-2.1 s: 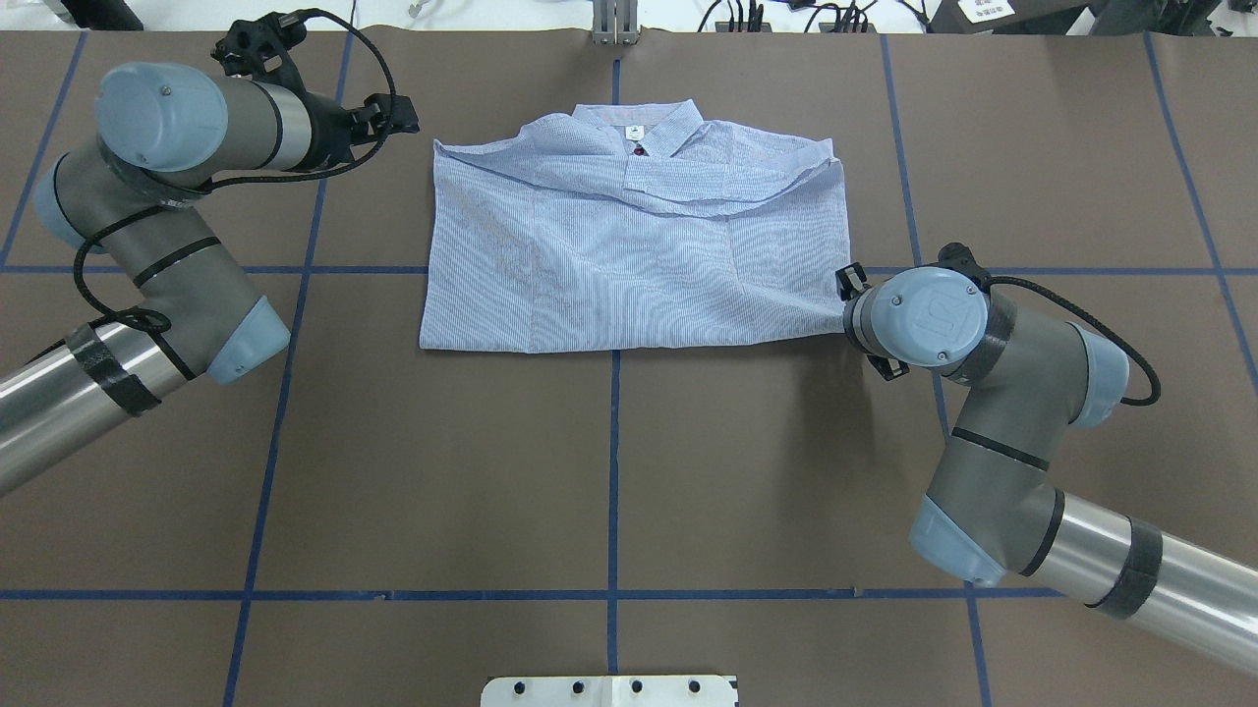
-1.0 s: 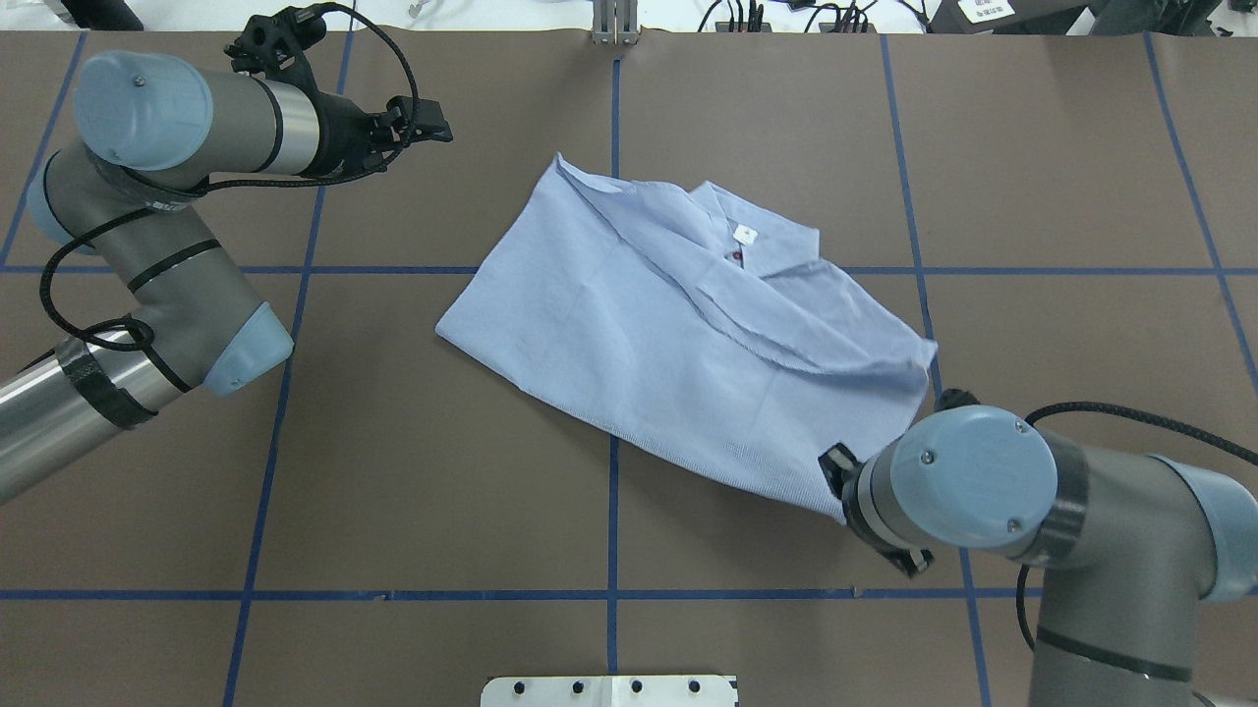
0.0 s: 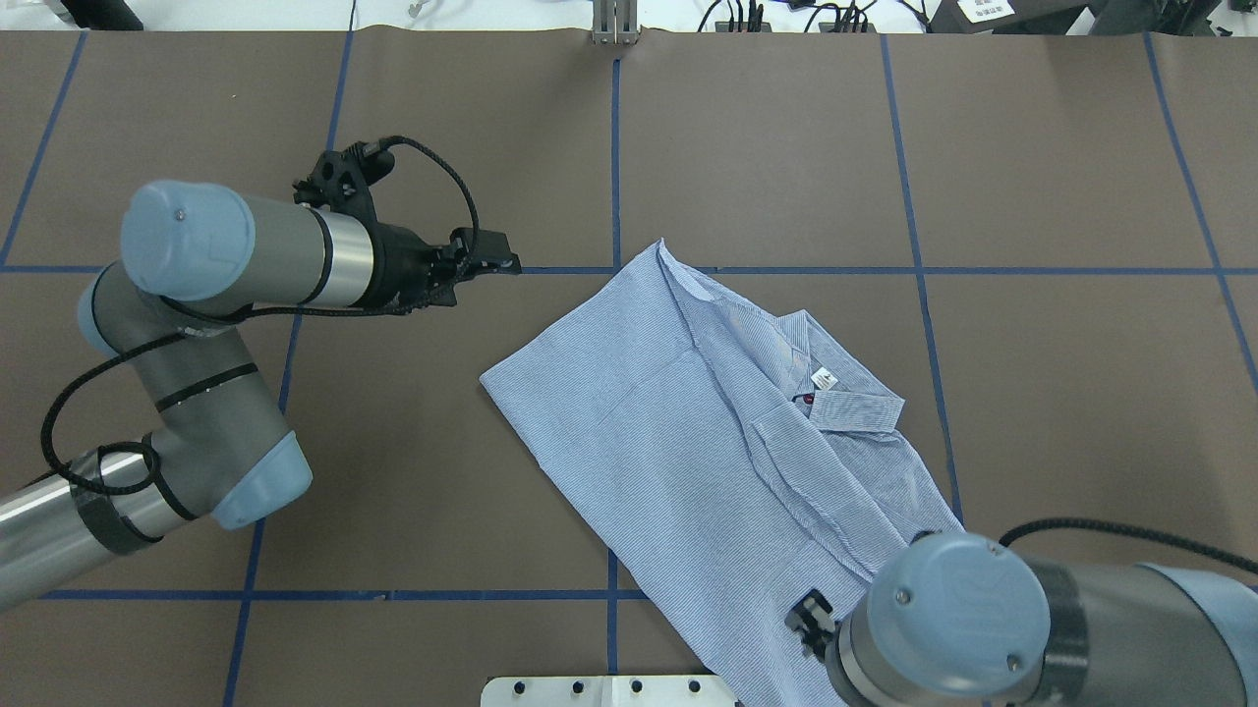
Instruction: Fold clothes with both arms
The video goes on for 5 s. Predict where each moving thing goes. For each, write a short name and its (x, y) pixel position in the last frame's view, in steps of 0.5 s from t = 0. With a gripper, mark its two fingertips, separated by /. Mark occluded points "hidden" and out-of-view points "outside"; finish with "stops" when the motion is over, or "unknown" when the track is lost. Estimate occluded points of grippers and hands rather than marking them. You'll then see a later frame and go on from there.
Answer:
light blue striped shirt: (731, 481) (731, 481) (731, 481) (731, 481) (714, 467) (662, 423) (625, 388) (599, 361) stops
robot's left gripper: (462, 338)/(521, 310) (469, 381)/(525, 358) (473, 378)/(519, 359) (485, 374)/(509, 365) (480, 340)/(481, 339) (442, 217)/(443, 217) (459, 105)/(463, 104) (404, 137)/(460, 124) (333, 180)/(398, 172) (279, 199)/(346, 201) (266, 208)/(332, 210)
robot's right gripper: (811, 549)/(880, 623) (857, 368)/(928, 428) (862, 327)/(932, 383) (862, 314)/(931, 370) (865, 309)/(933, 366) (865, 309)/(933, 365) (861, 312)/(929, 369) (808, 336)/(878, 388) (724, 417)/(803, 450) (684, 483)/(766, 478) (651, 504)/(728, 483)

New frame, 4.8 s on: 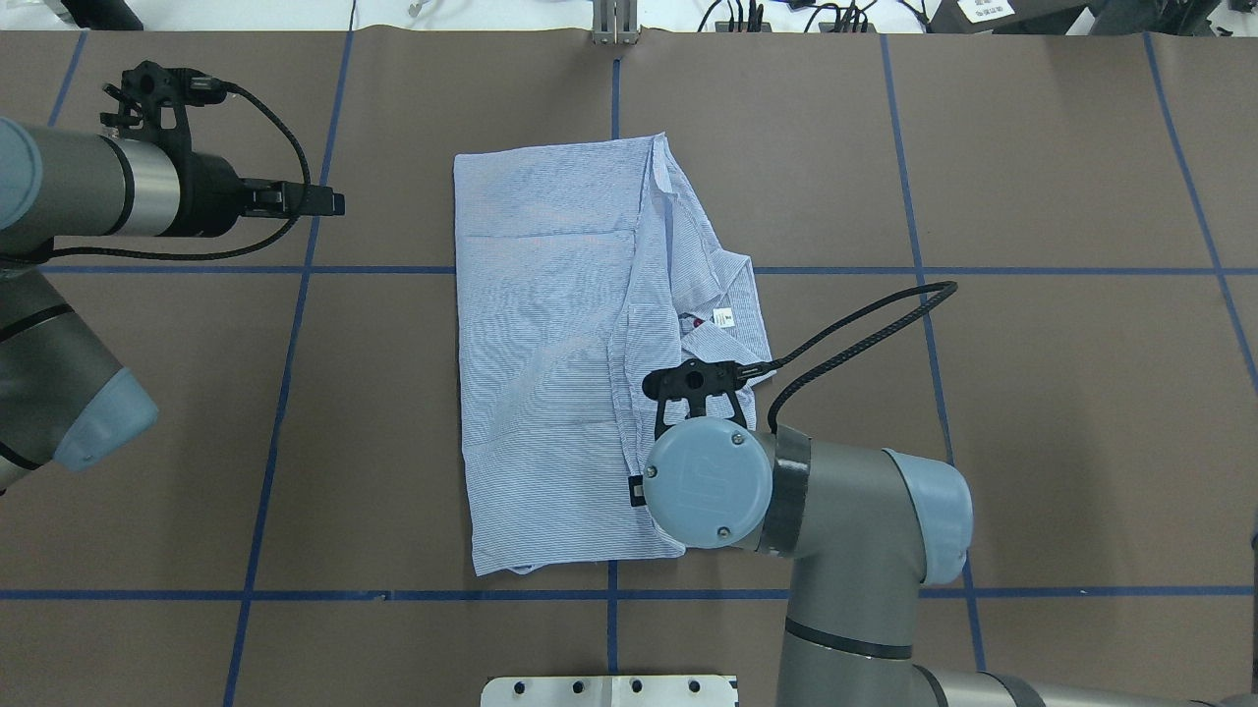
robot's right gripper: (658, 495)/(738, 480) (639, 513)/(713, 488) (648, 514)/(717, 484) (706, 483)/(774, 450) (776, 504)/(850, 476) (755, 467)/(833, 445) (677, 404)/(750, 387) (713, 396)/(782, 377) (792, 425)/(868, 406) (747, 389)/(822, 371) (715, 309)/(784, 295)

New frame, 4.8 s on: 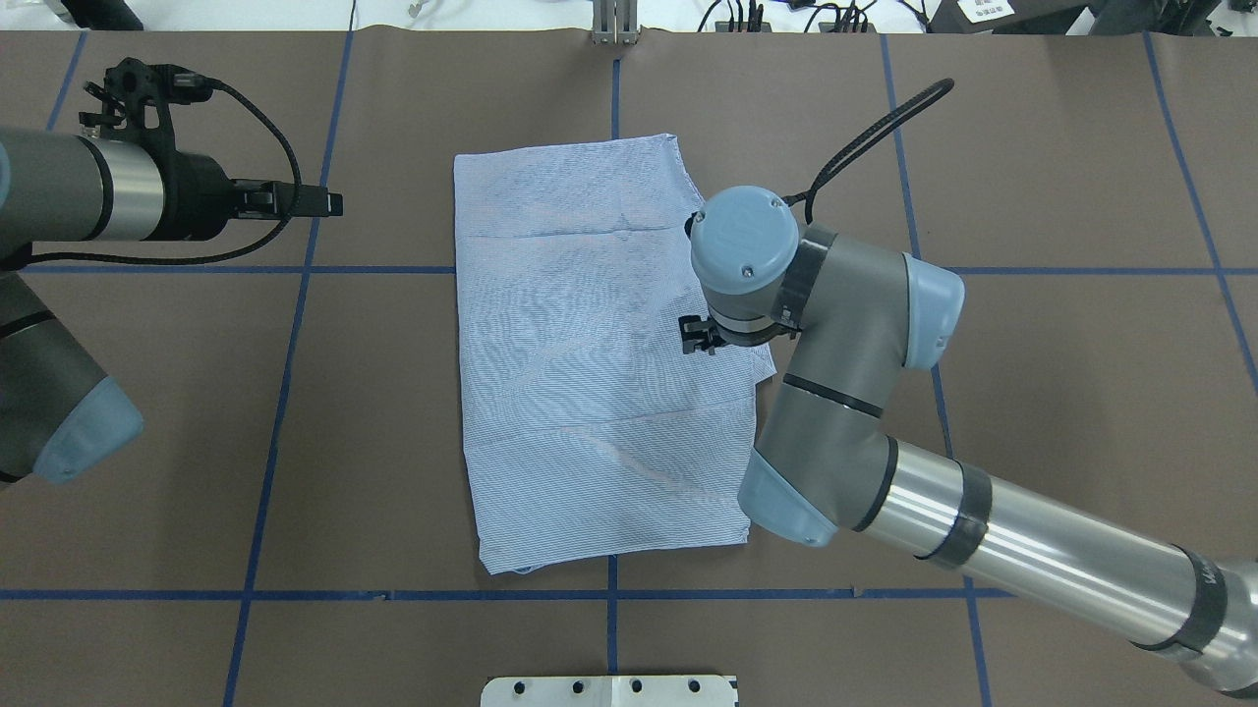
robot's left gripper: (272, 203)/(339, 205) (272, 202)/(339, 205) (276, 198)/(343, 200) (291, 214)/(355, 212) (303, 231)/(365, 230) stops
robot's right gripper: (714, 341)/(786, 326) (748, 273)/(816, 259) (784, 263)/(856, 252) (793, 312)/(873, 317) (748, 365)/(819, 407) (727, 391)/(778, 457) (728, 426)/(775, 490) (725, 461)/(770, 519) (727, 481)/(768, 532) (730, 490)/(765, 534) (742, 507)/(745, 510)

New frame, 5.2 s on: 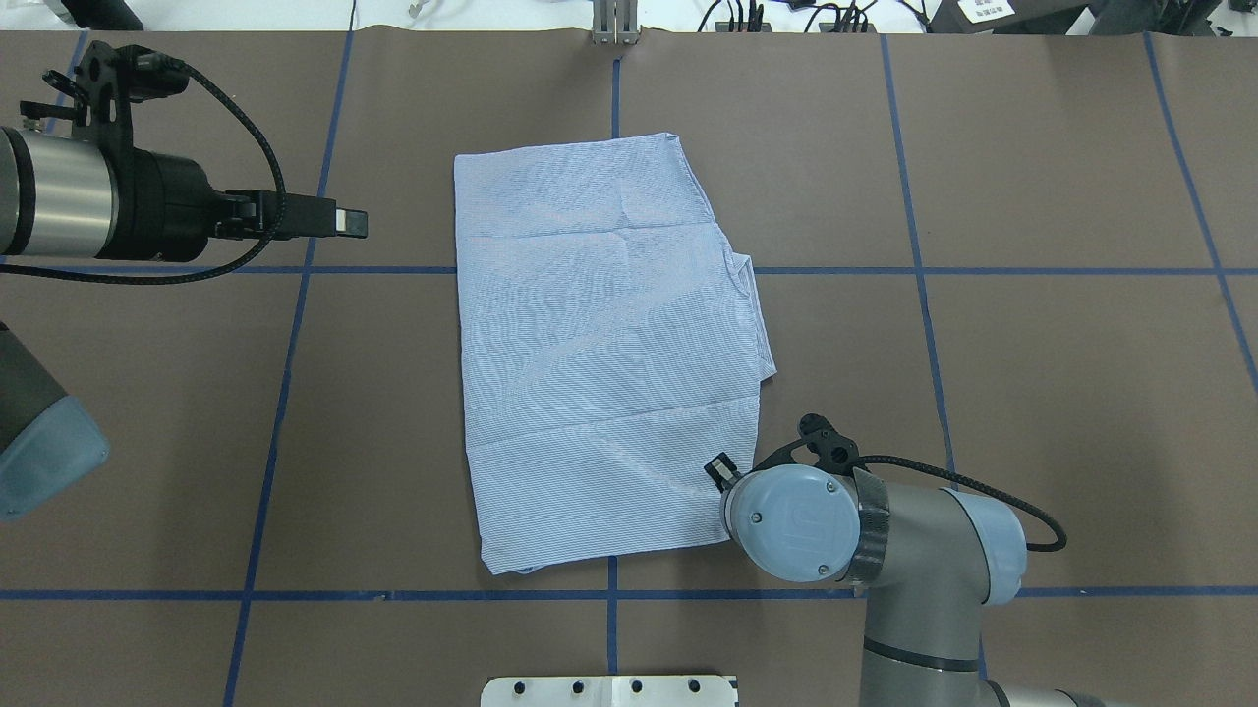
light blue striped shirt: (601, 359) (601, 361) (609, 378) (614, 390) (618, 399) stops
robot's left gripper: (303, 224)/(365, 225) (310, 232)/(372, 229) (372, 323)/(432, 304) (441, 467)/(501, 427) (442, 538)/(498, 499) (444, 573)/(498, 540) (453, 599)/(502, 572) (456, 607)/(500, 583) (472, 601)/(497, 588) (479, 597)/(490, 591) (500, 591)/(500, 591)
robot's right gripper: (743, 503)/(743, 504) (738, 511)/(739, 511) (738, 540)/(738, 541) (740, 561)/(741, 561) (739, 573)/(740, 574) (743, 574)/(744, 575) (746, 574)/(747, 575) (746, 573)/(746, 574) (745, 573)/(746, 574) (745, 571)/(746, 572) (753, 558)/(754, 559)

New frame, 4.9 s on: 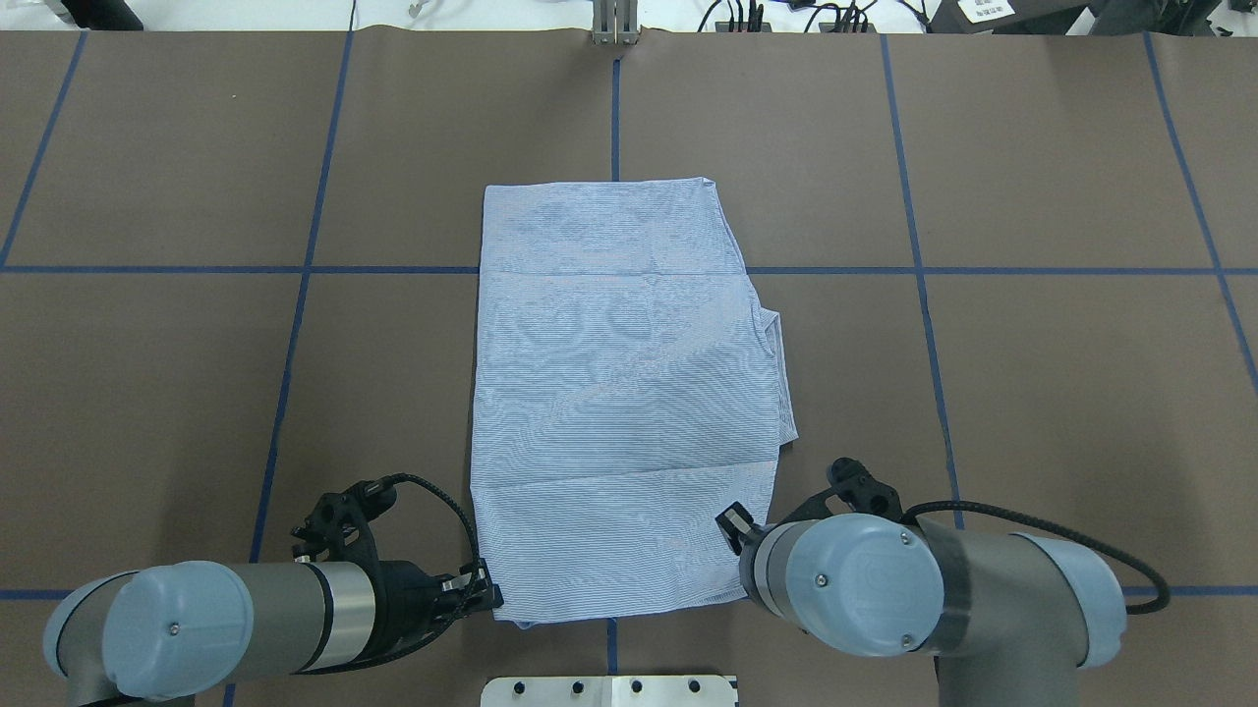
light blue striped shirt: (621, 405) (627, 375) (625, 320) (624, 304) (624, 291) (627, 285) (625, 271) stops
robot's left gripper: (497, 592)/(497, 592) (526, 474)/(526, 474) (498, 329)/(498, 329) (493, 251)/(493, 251) (495, 231)/(495, 231) (488, 207)/(488, 207) (444, 170)/(474, 151) (431, 174)/(464, 154) (349, 183)/(396, 181) (188, 157)/(246, 176) (19, 113)/(80, 141)
robot's right gripper: (751, 562)/(751, 563) (768, 491)/(769, 492) (776, 369)/(777, 370) (763, 266)/(764, 267) (731, 223)/(732, 223) (736, 209)/(738, 211) (723, 146)/(754, 177) (731, 127)/(781, 175) (852, 133)/(914, 166) (1018, 153)/(1090, 172) (1191, 177)/outside

